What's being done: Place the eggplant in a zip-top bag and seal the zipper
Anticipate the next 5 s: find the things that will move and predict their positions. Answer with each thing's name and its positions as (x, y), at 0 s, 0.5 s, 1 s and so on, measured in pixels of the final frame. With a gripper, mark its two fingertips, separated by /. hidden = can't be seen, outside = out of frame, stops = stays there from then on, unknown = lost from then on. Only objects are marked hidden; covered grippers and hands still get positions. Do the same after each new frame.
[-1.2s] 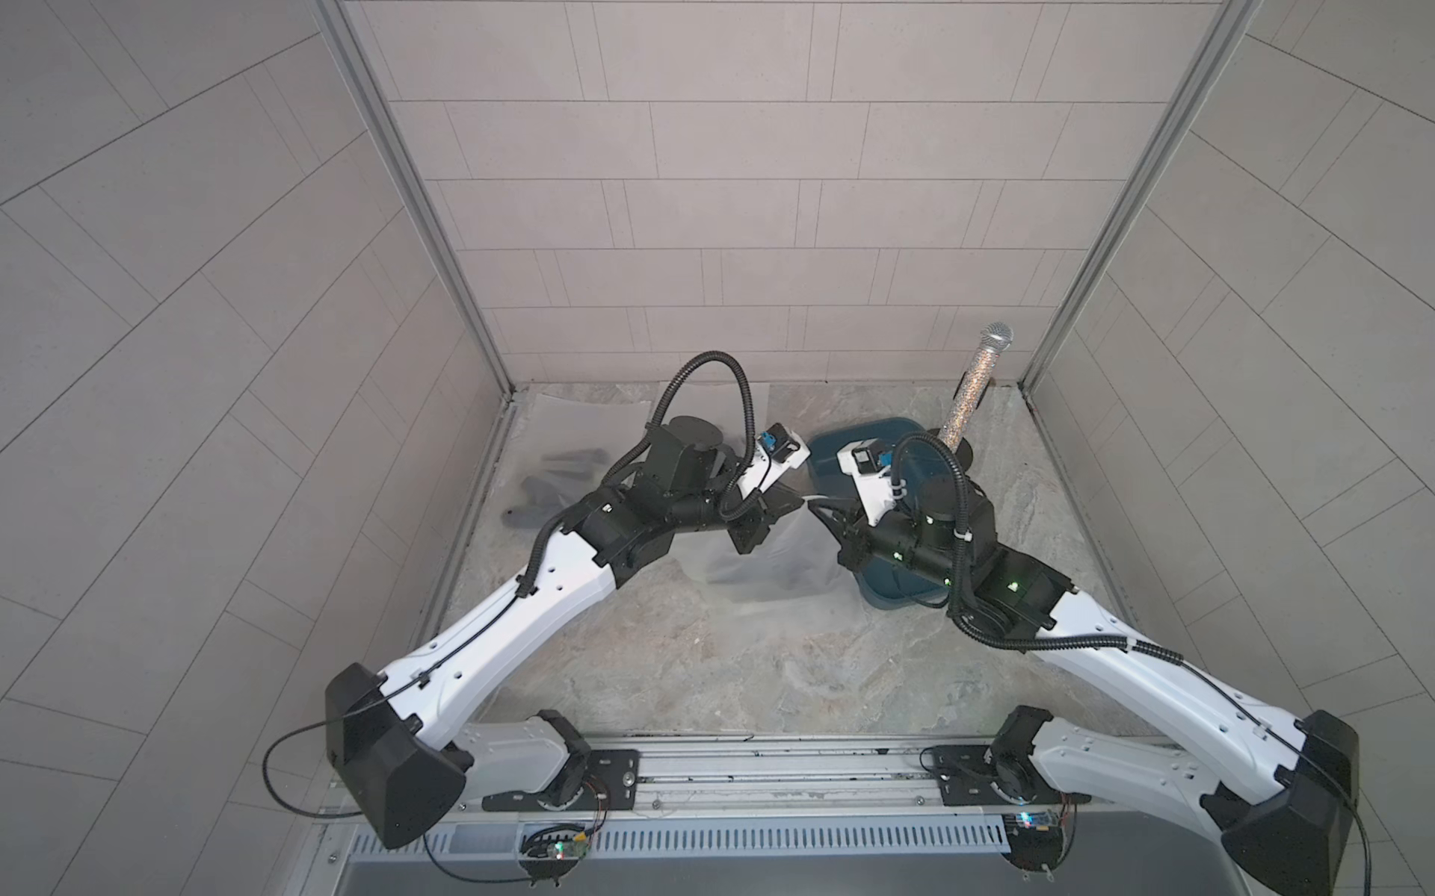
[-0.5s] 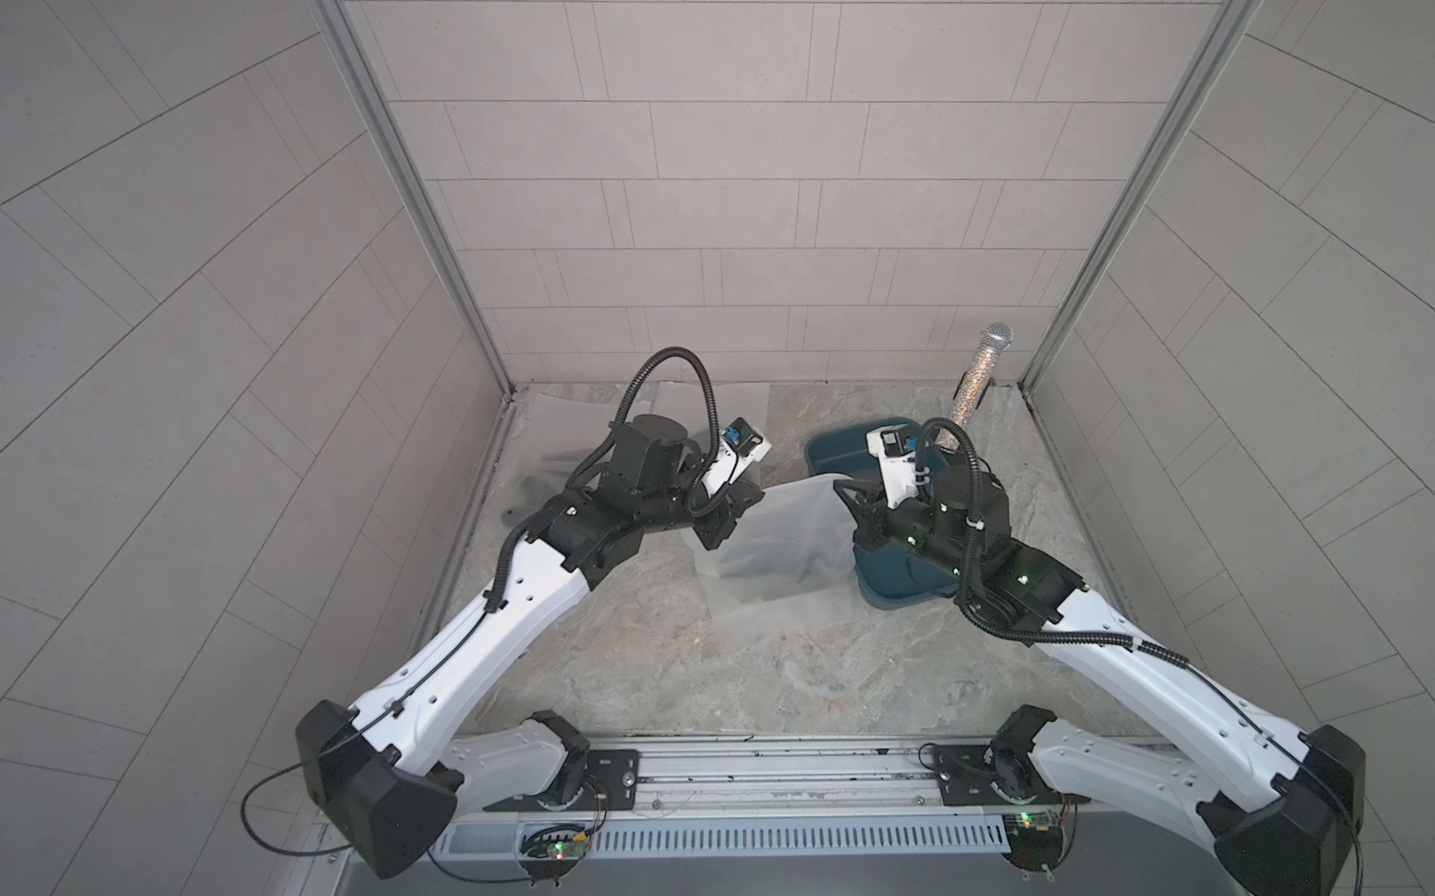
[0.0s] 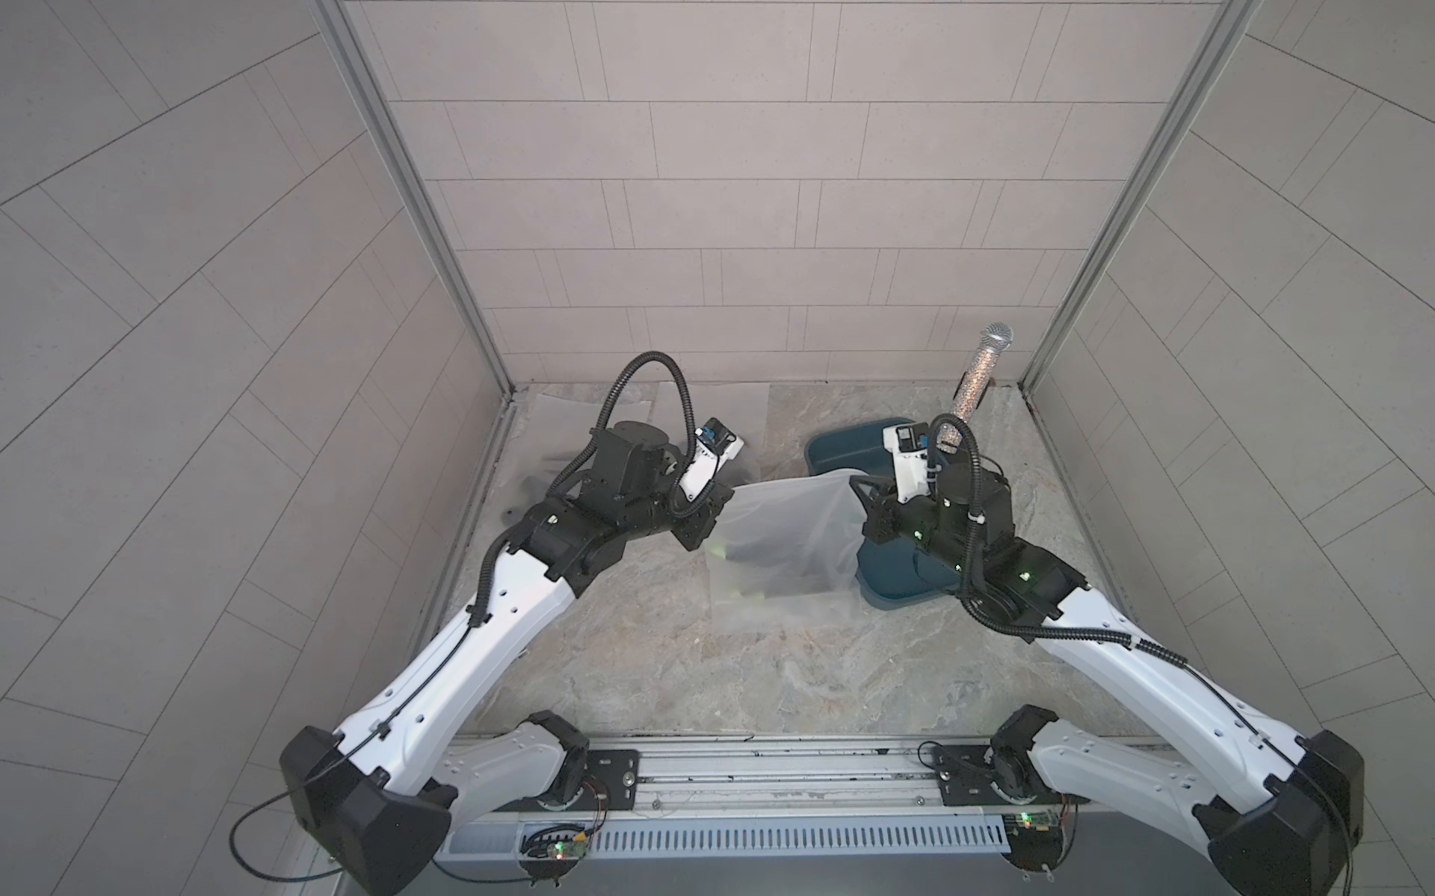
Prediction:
translucent zip-top bag with eggplants: (785, 544) (783, 544) (763, 562) (742, 594) (721, 603) (703, 609) (683, 611) stops
left gripper: (735, 493)/(731, 488) (718, 491)/(713, 487) (692, 505)/(689, 500) (670, 535)/(668, 529) (668, 514)/(665, 508) (668, 502)/(665, 495) (670, 502)/(667, 497) (649, 498)/(639, 494) (638, 479)/(625, 477) (631, 475)/(618, 473) (625, 480)/(611, 478)
right gripper: (848, 482)/(852, 475) (846, 482)/(850, 475) (831, 512)/(834, 506) (814, 562)/(816, 556) (786, 529)/(788, 522) (761, 513)/(763, 506) (738, 526)/(741, 519) (756, 527)/(759, 520) stops

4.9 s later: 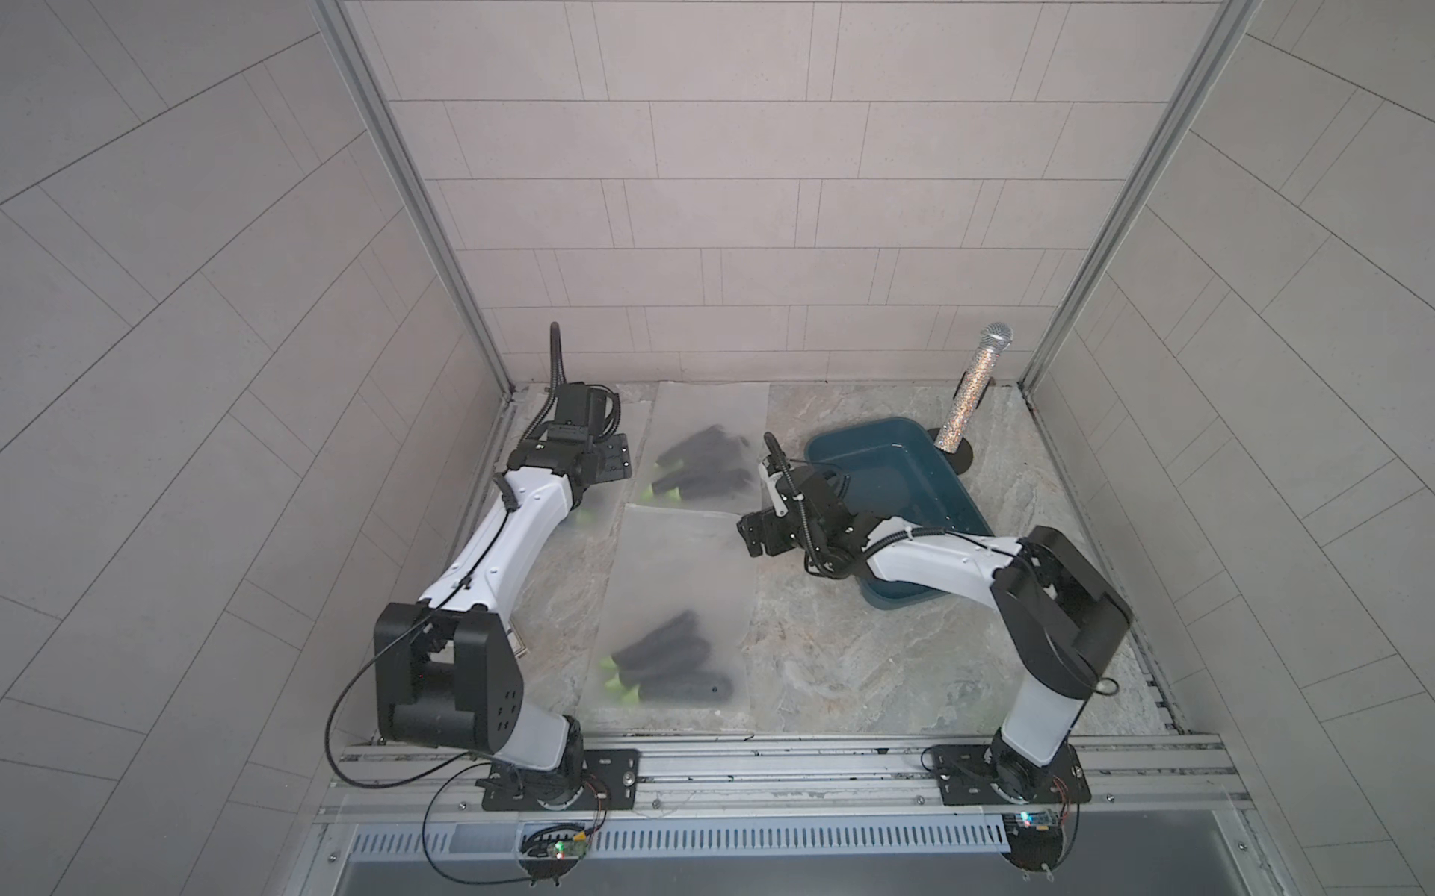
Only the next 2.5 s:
left gripper: (626, 475)/(612, 473) (619, 515)/(604, 513) stops
right gripper: (742, 535)/(740, 520) (863, 522)/(864, 503) (931, 522)/(936, 503) (942, 531)/(950, 512) (927, 533)/(935, 513) (924, 531)/(930, 511)

